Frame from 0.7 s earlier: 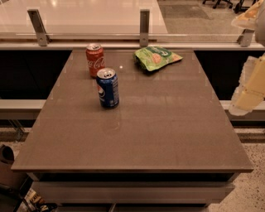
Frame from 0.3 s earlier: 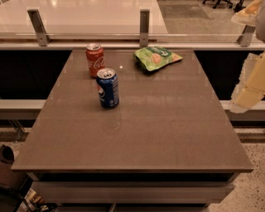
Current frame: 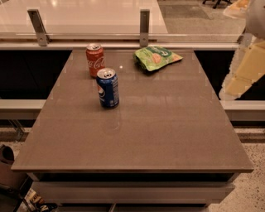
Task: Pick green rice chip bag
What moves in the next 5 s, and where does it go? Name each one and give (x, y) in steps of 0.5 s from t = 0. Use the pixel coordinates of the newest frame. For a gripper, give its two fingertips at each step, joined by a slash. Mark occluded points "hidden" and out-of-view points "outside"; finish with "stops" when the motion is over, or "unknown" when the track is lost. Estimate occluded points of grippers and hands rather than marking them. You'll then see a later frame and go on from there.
robot gripper with beige fingers: (225, 97)/(224, 13) (206, 85)/(211, 12) (191, 76)/(200, 12) (178, 69)/(189, 14) (166, 68)/(176, 18) (156, 70)/(166, 22) (152, 70)/(161, 24) (152, 66)/(164, 25) (152, 67)/(167, 28) (148, 71)/(162, 37) (141, 70)/(152, 43)

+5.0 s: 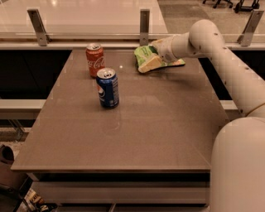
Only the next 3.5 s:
green rice chip bag: (157, 58) (157, 57) (156, 56) (156, 55) (154, 54) (155, 44) (154, 35) (154, 29)
robot gripper with beige fingers: (141, 70)/(152, 43) (140, 68)/(150, 44) (139, 65)/(148, 45) (138, 62)/(147, 45) (137, 60)/(145, 44) (138, 50)/(145, 33) (138, 42)/(144, 23) (137, 38)/(144, 17)

